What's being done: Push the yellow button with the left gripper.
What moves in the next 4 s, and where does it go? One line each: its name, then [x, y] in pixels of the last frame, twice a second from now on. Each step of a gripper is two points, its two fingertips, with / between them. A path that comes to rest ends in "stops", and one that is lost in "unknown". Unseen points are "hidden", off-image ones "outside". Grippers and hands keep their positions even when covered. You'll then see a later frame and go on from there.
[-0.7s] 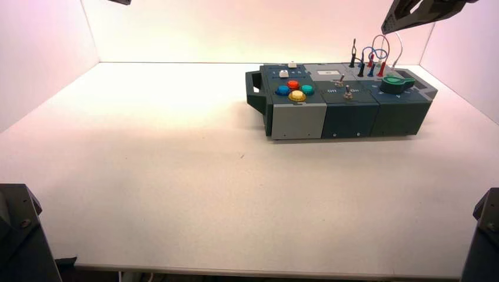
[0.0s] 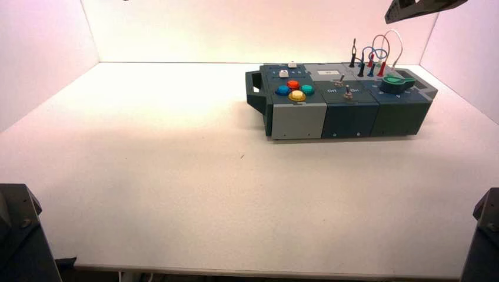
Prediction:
robot's left gripper: outside [197, 4]/[197, 4] [251, 36]/[251, 36] [299, 69]/[299, 69] [299, 83]/[299, 83] [303, 84]/[303, 84] [302, 91]/[302, 91] [302, 95]/[302, 95] [303, 97]/[303, 97]
robot's right gripper: [401, 11]/[401, 11] [401, 11]/[401, 11] outside outside stops

